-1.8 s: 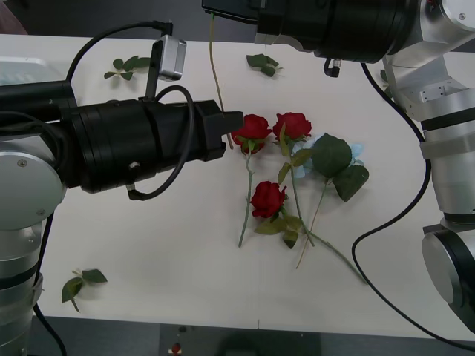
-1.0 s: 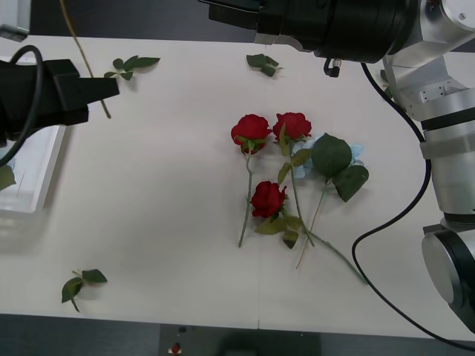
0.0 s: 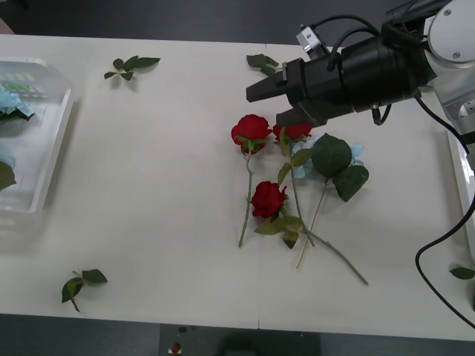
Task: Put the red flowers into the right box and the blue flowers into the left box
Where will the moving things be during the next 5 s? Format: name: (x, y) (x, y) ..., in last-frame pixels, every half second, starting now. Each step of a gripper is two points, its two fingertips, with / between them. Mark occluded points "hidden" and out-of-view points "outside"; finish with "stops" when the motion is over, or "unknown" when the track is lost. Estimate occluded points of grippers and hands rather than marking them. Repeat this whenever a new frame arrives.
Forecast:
blue hydrangea: (330, 172) (330, 172) (330, 172) (330, 172) (329, 172) (330, 159) (317, 130) (281, 82) (245, 35) (236, 19) (236, 17)
robot's left gripper: outside outside outside outside outside outside (17, 157)/outside (130, 139)/(99, 117) (242, 149)/(210, 123) (279, 137)/(248, 120) (263, 124)/(262, 124)
robot's right gripper: (248, 92)/(274, 117) (299, 156)/(338, 170) (312, 193)/(353, 199) (311, 192)/(350, 199) (311, 195)/(337, 199) (325, 195)/(325, 195) (333, 150)/(334, 150) (287, 111)/(287, 111) (243, 61)/(243, 61) (229, 41)/(229, 41) (228, 39)/(228, 39)

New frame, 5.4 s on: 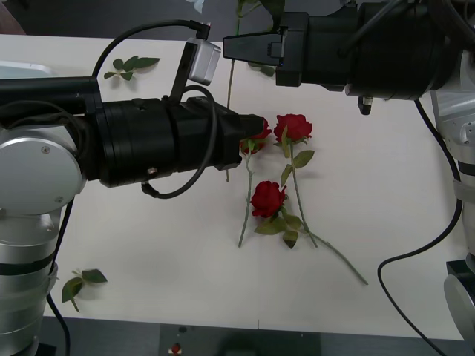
blue hydrangea: (235, 15) (146, 22) (94, 26) hidden hidden hidden (11, 133) stops
red rose with narrow leaves: (295, 155) (295, 155) (295, 155) (295, 155) (295, 155) (295, 155) (293, 156) (295, 156) (298, 156) (305, 153) (331, 137)
robot's left gripper: (260, 123)/(259, 123) (206, 103)/(206, 103) (84, 110)/(84, 110) outside outside outside outside outside (14, 140)/outside (110, 153)/(85, 136) (161, 179)/(139, 149)
robot's right gripper: (225, 40)/(231, 39) (216, 40)/(237, 39) (220, 51)/(244, 46) (255, 117)/(289, 118) (293, 143)/(334, 141) (298, 161)/(337, 155) (297, 170)/(334, 163) (285, 176)/(322, 168) (286, 176)/(319, 168) (301, 175)/(302, 174) (325, 157)/(325, 157)

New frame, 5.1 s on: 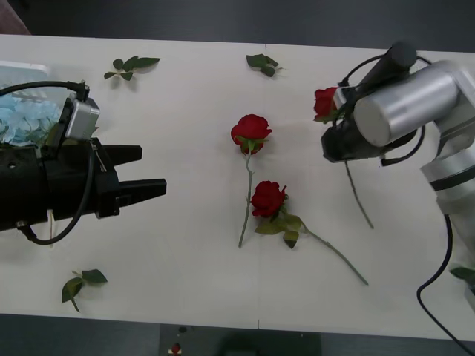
red rose with narrow leaves: (336, 133) (451, 98) hidden hidden hidden hidden hidden hidden hidden (471, 153) (471, 153)
red rose with bare stem: (250, 154) (250, 154) (250, 154) (250, 154) (250, 154) (250, 154) (250, 154) (250, 154) (250, 154) (250, 153) (246, 144)
robot's left gripper: (162, 185)/(142, 155) (158, 202)/(142, 167) (165, 203)/(149, 167) (170, 211)/(154, 173) (203, 191)/(175, 167) (223, 175)/(193, 162) (236, 167)/(208, 155) (255, 163)/(224, 157) (264, 165)/(239, 161) (251, 162)/(249, 162) (251, 156)/(251, 155)
robot's right gripper: (341, 149)/(342, 149) (453, 120)/(454, 120) outside outside outside (462, 159)/outside (408, 163)/(440, 146) (347, 189)/(373, 165) (310, 214)/(333, 185) (297, 229)/(318, 200) (296, 236)/(316, 206)

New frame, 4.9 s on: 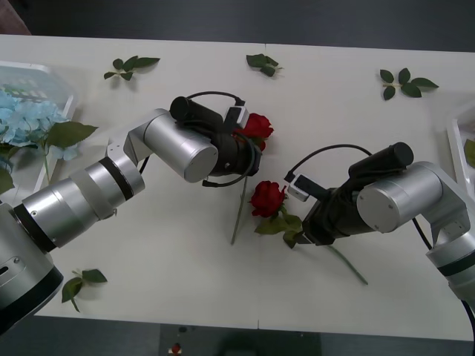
red rose with bare stem: (249, 152) (231, 111) (187, 87) (130, 79) (116, 73) (115, 70) (114, 66) (114, 65) (114, 65) (113, 61) (122, 63)
red rose with broad leaves: (287, 222) (287, 222) (287, 222) (287, 222) (287, 222) (287, 222) (287, 222) (287, 222) (289, 220) (291, 217) (310, 187)
robot's left gripper: (250, 160)/(250, 160) (238, 118)/(238, 118) (187, 93)/(187, 93) (120, 86)/(119, 87) (111, 82)/(110, 82) (111, 79)/(110, 79) (109, 75)/(109, 75) (109, 73)/(109, 73) (109, 73)/(109, 73) (109, 70)/(108, 70) (117, 69)/(117, 69)
robot's right gripper: (296, 236)/(316, 206) (296, 236)/(316, 206) (303, 231)/(315, 213) (310, 221)/(311, 221) (314, 219)/(316, 216) (308, 236)/(327, 209) (302, 237)/(322, 210) (302, 239)/(321, 212) (301, 229)/(306, 221) (304, 226)/(304, 226) (312, 205)/(312, 205)

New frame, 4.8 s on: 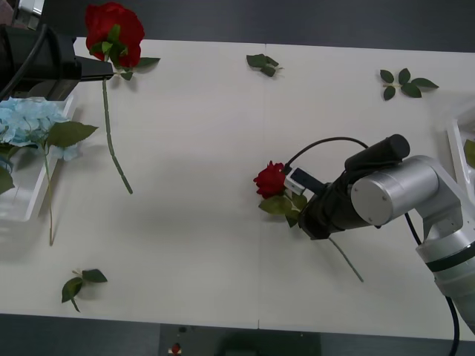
red rose with bare stem: (113, 62) (136, 65) (175, 58) (299, 50) (366, 45) (383, 40) (378, 35) (366, 34) (367, 34) stops
red rose with broad leaves: (292, 205) (338, 160) (439, 115) hidden hidden hidden hidden hidden hidden hidden hidden
robot's left gripper: (109, 70)/(109, 70) (133, 78)/(133, 78) (167, 71)/(167, 71) (306, 64)/(305, 64) (389, 48)/(389, 49) (394, 29)/(394, 29) (369, 26)/(369, 27) stops
robot's right gripper: (303, 215)/(303, 215) (340, 175)/(340, 175) (449, 136)/(449, 136) outside outside outside outside (473, 154)/outside (459, 108)/(449, 117) (396, 69)/(392, 86) (377, 78)/(376, 87)

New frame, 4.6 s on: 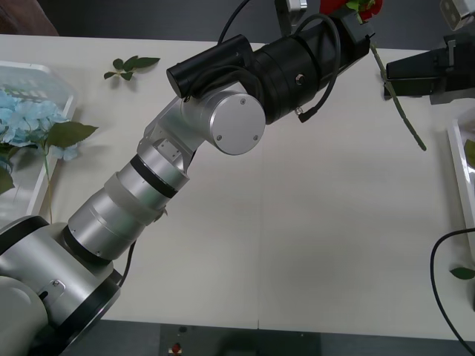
red rose with bare stem: (367, 34) (371, 34) (375, 35) (379, 35) (445, 35) hidden hidden hidden hidden hidden hidden
robot's left gripper: (371, 25)/(371, 26) (371, 25)/(371, 25) (372, 24)/(368, 28) (392, 5)/(352, 42) (380, 44)/(336, 73) (320, 83)/(272, 81) (248, 132)/(224, 101) (224, 162)/(214, 116) (214, 175)/(210, 127) stops
robot's right gripper: (389, 69)/(386, 86) (374, 82)/(373, 87) (374, 84)/(374, 84) (386, 77)/(386, 77) (453, 84)/(453, 84) outside outside outside outside outside outside

